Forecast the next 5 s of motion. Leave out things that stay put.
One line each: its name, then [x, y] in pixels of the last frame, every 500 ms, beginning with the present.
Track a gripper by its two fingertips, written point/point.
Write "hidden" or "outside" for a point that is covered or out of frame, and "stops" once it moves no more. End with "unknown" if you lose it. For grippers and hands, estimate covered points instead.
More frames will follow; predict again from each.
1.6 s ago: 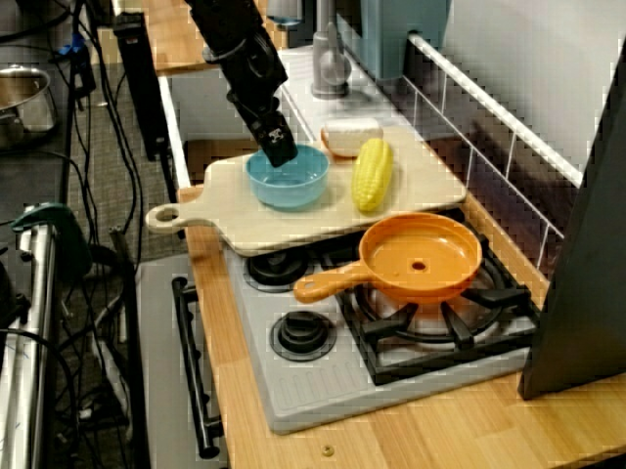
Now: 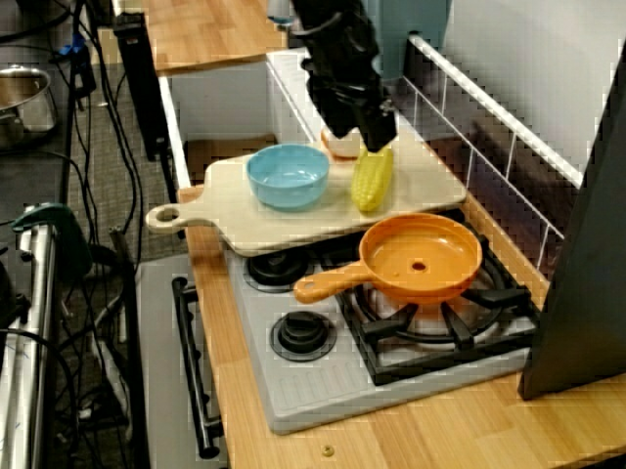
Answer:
black robot gripper: [342, 134]/[380, 148] [364, 148]/[404, 163] [373, 153]/[414, 168] [366, 146]/[406, 159] [363, 140]/[403, 153] [358, 143]/[397, 157] [352, 146]/[392, 160] [345, 155]/[387, 169] [340, 163]/[384, 178] [337, 169]/[385, 187] [338, 170]/[386, 189]

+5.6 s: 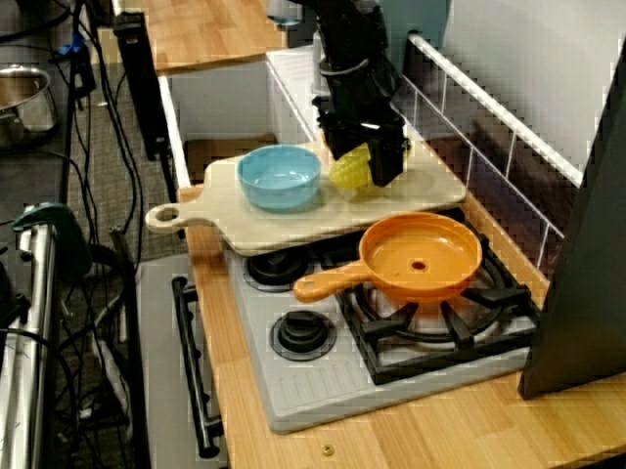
yellow corn cob: [367, 161] [377, 151] [384, 141] [384, 167] [384, 191] [387, 213] [389, 228] [392, 231] [394, 234] [398, 233] [408, 257]
orange frying pan: [406, 260] [406, 260] [406, 260] [406, 260] [406, 260] [406, 260] [404, 259] [400, 256] stops
black robot gripper: [345, 160]/[387, 183] [359, 149]/[393, 174] [370, 140]/[398, 166] [375, 166]/[394, 196] [378, 191]/[393, 222] [380, 213]/[396, 244] [380, 222]/[397, 257] [376, 214]/[398, 253] [372, 206]/[399, 250] [363, 190]/[390, 216] [353, 158]/[379, 178]

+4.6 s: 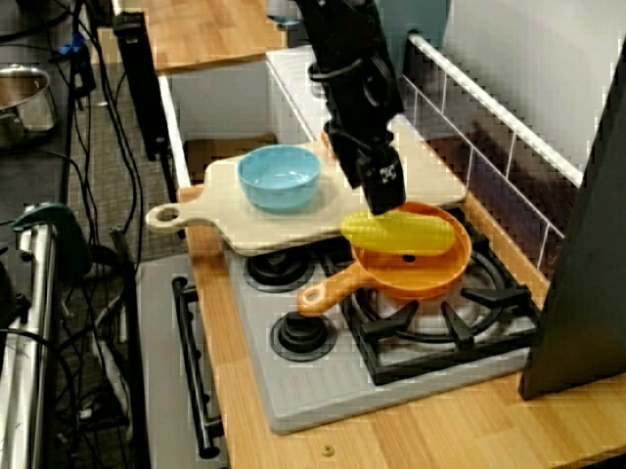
yellow corn cob: [398, 234] [408, 257] stops
black robot gripper: [361, 186]/[388, 210] [351, 153]/[375, 173] [338, 129]/[359, 149] [328, 116]/[346, 137] [316, 98]/[334, 117] [318, 95]/[335, 114] [321, 104]/[339, 124] [326, 110]/[346, 131] [330, 110]/[352, 130] [332, 110]/[355, 130] [335, 112]/[358, 132]

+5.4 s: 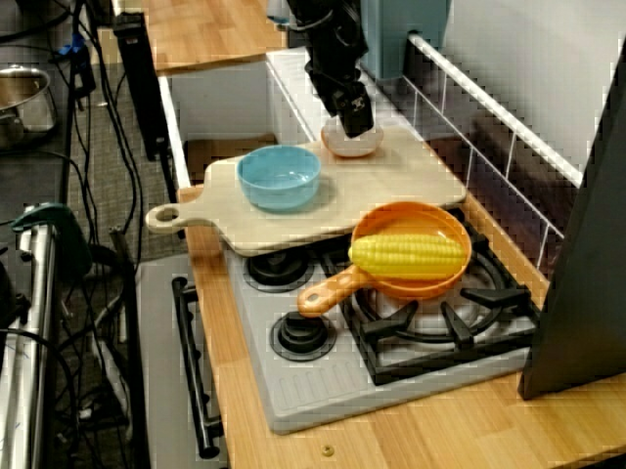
white and orange sushi piece: [352, 138] [352, 138] [352, 138] [350, 136] [340, 123] [328, 107] [316, 91] [289, 110] [273, 128] [275, 146] [283, 168]
black robot gripper: [337, 114]/[360, 135] [336, 118]/[359, 146] [333, 124]/[354, 152] [334, 130]/[350, 153] [324, 118]/[339, 139] [312, 101]/[325, 122] [299, 84]/[312, 105] [272, 102]/[281, 126] [257, 119]/[263, 144] [259, 127]/[262, 154] [264, 134]/[264, 164]

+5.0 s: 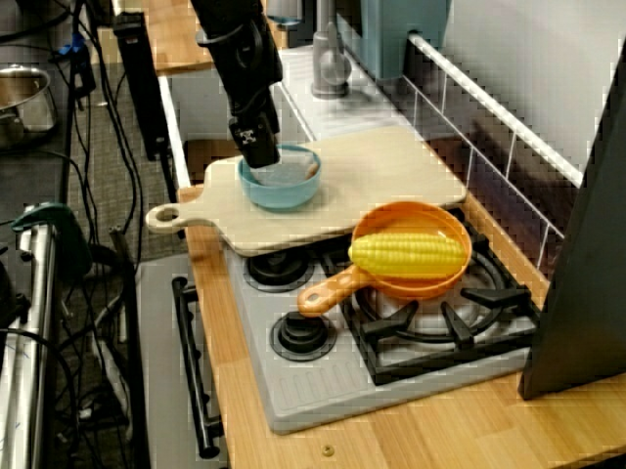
black robot gripper: [264, 134]/[264, 164] [268, 128]/[267, 157] [273, 119]/[272, 146] [272, 121]/[268, 148] [268, 129]/[261, 157] [266, 129]/[256, 157] [265, 130]/[250, 158] [260, 136]/[241, 165] [253, 144]/[233, 173] [249, 150]/[231, 175] [248, 150]/[238, 164]

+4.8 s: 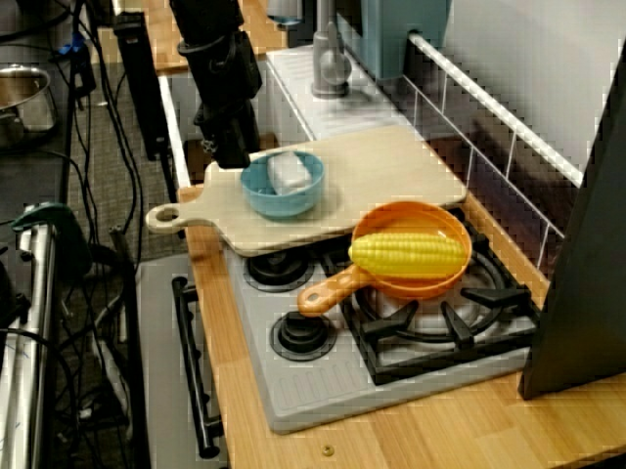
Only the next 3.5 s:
black robot gripper: [247, 150]/[235, 167] [251, 149]/[243, 158] [258, 139]/[252, 150] [254, 137]/[246, 154] [246, 139]/[235, 162] [239, 142]/[224, 170] [239, 151]/[224, 181] [240, 158]/[229, 192]

